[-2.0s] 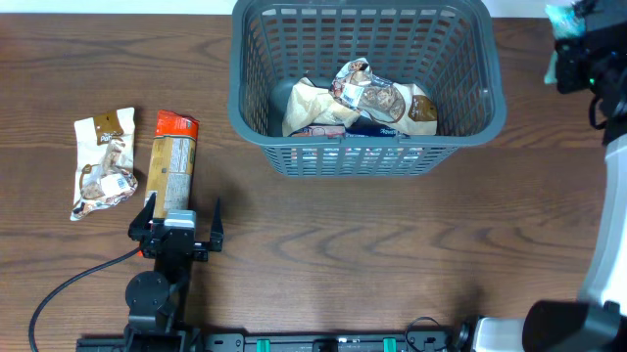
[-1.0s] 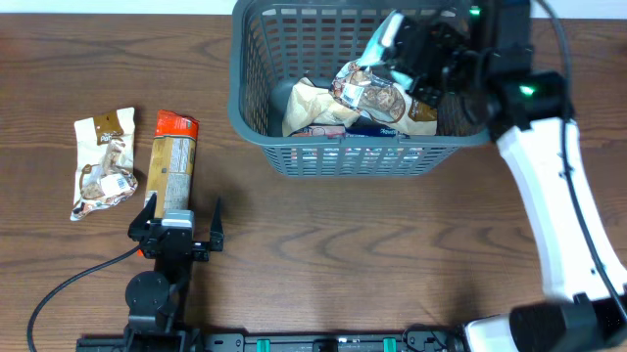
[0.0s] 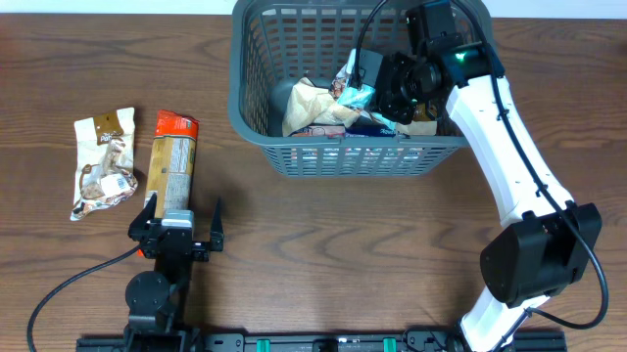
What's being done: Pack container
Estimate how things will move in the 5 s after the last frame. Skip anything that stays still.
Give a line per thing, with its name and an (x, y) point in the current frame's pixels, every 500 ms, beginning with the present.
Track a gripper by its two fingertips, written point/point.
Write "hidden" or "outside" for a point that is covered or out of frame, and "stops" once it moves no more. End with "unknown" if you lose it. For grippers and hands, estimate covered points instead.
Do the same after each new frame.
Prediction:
robot's left gripper: (158, 196)/(213, 202) (158, 196)/(213, 202) (159, 203)/(213, 205) (141, 186)/(200, 187) (109, 184)/(172, 185) (100, 169)/(160, 164) (101, 151)/(158, 154) (122, 152)/(171, 153) (146, 167)/(191, 170) (152, 180)/(196, 182) (159, 182)/(188, 183)
robot's right gripper: (366, 107)/(372, 91) (355, 101)/(377, 56) (497, 3)/outside (611, 87)/outside (530, 164)/(574, 193) (511, 188)/(552, 217) stops

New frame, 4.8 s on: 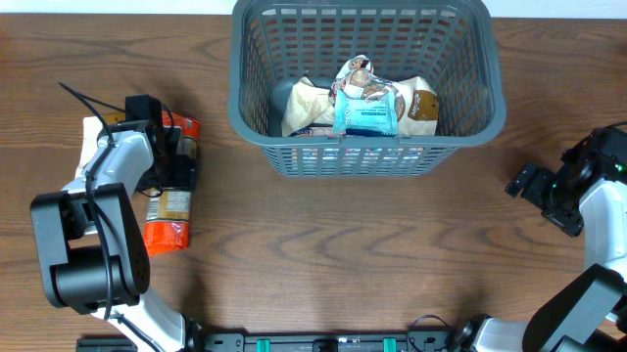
spaghetti pack with orange ends: (172, 183) (171, 180) (168, 175) (156, 142) (173, 81) (231, 38) (293, 50) (304, 49) (337, 67) (341, 102) (335, 128)
robot's left gripper: (156, 181)/(190, 183) (171, 179)/(174, 180) (170, 180)/(174, 180) (146, 136)/(151, 136) (181, 57)/(187, 58) (245, 29)/(251, 32) (290, 49)/(294, 54) (295, 35)/(298, 40) (343, 61)/(345, 67) (335, 112)/(336, 117) (335, 103)/(338, 134)

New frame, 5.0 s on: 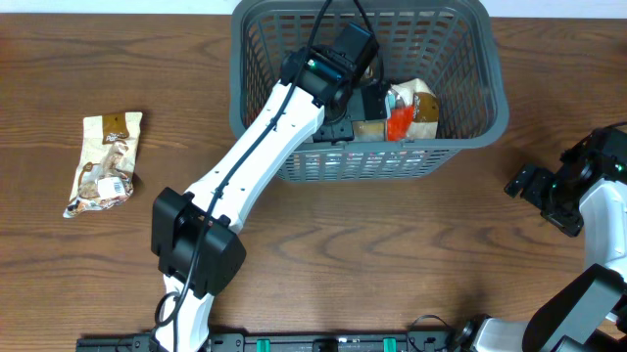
cream and brown mushroom pouch: (106, 163) (106, 163) (106, 163) (106, 163) (106, 163) (106, 163) (107, 163) (109, 162) (112, 162) (126, 121) (201, 73)
robot's left gripper: (335, 103)/(338, 134) (322, 70)/(331, 113) (269, 12)/(292, 58) (32, 50)/(107, 62) (45, 128)/(104, 125) (84, 154)/(133, 156) (92, 167)/(137, 171) (103, 167)/(130, 169) (111, 170)/(124, 170) (123, 115)/(132, 116) (175, 22)/(187, 27)

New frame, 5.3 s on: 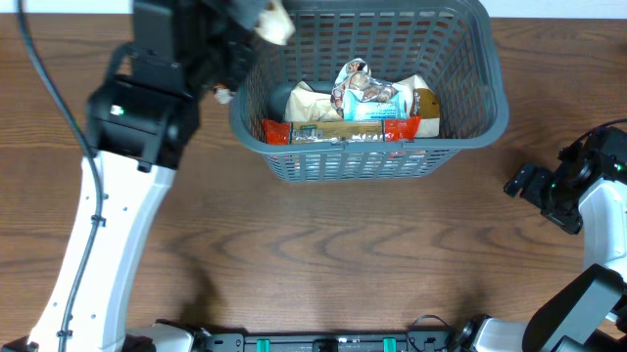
cream and brown mushroom pouch: (241, 47) (304, 42) (336, 61) (328, 81) (325, 86) (324, 92) stops
robot's left gripper: (243, 10)/(253, 19) outside (339, 39)/(344, 48) (326, 85)/(329, 94) (315, 86)/(319, 94) (309, 74)/(324, 110) (297, 21)/(320, 67) outside outside (73, 43)/(141, 44) (117, 146)/(177, 148)
robot's right gripper: (508, 188)/(550, 215) (508, 187)/(549, 214) (507, 187)/(549, 214) (507, 186)/(549, 213) (505, 185)/(546, 212) (505, 185)/(545, 212) (523, 159)/(565, 185) (559, 76)/(616, 90) (530, 57)/(599, 61) (520, 95)/(588, 103) (483, 166)/(540, 180)

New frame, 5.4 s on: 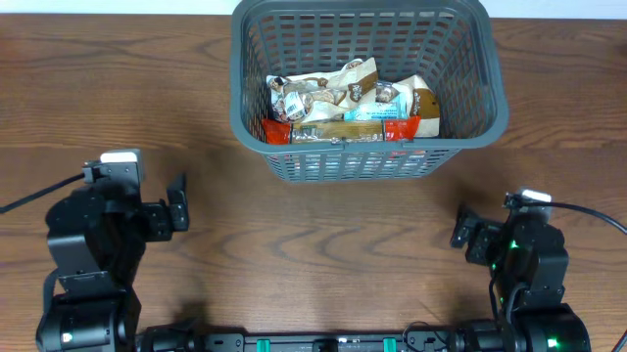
robot's right gripper: (464, 208)/(518, 221) (461, 217)/(514, 232) (461, 217)/(513, 232) (461, 218)/(513, 234) (467, 197)/(526, 203) (440, 206)/(496, 198) (431, 207)/(485, 199) (441, 204)/(494, 203) stops

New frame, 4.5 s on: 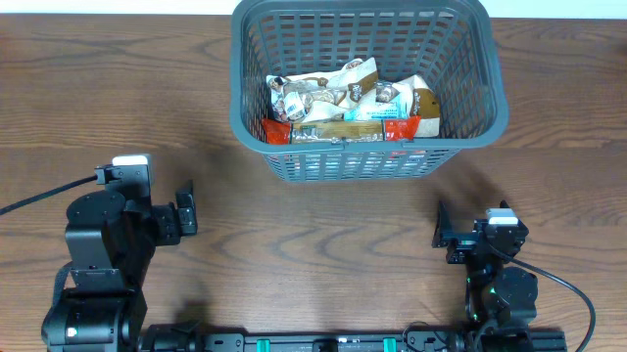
robot's left gripper: (123, 183)/(185, 182) (123, 183)/(185, 183) (111, 168)/(177, 168) (119, 181)/(181, 177) (124, 195)/(184, 189) (143, 202)/(198, 200) (147, 203)/(201, 202) (153, 197)/(208, 200) stops

